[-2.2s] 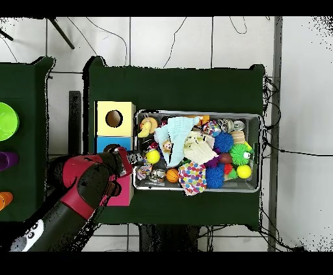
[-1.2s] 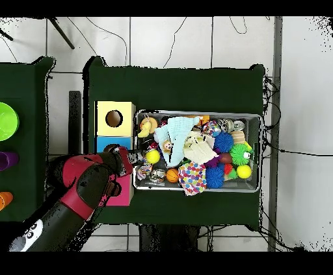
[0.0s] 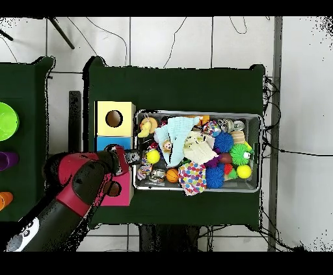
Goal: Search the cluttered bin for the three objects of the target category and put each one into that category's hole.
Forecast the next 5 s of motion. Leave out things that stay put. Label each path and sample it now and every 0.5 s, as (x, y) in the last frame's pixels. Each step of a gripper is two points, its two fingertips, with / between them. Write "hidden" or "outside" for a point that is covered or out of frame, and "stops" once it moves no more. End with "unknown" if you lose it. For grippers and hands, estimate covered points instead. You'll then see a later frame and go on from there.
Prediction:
crushed clear plastic bottle: (132, 156) (131, 155) (129, 155) (129, 155) (128, 155) (128, 155) (127, 155) (126, 155) stops
gripper: (141, 153)/(143, 160) (139, 152)/(141, 159) (138, 151)/(140, 158) (138, 152)/(139, 159) (137, 152)/(139, 159) (137, 152)/(139, 159) (135, 151)/(137, 158) stops

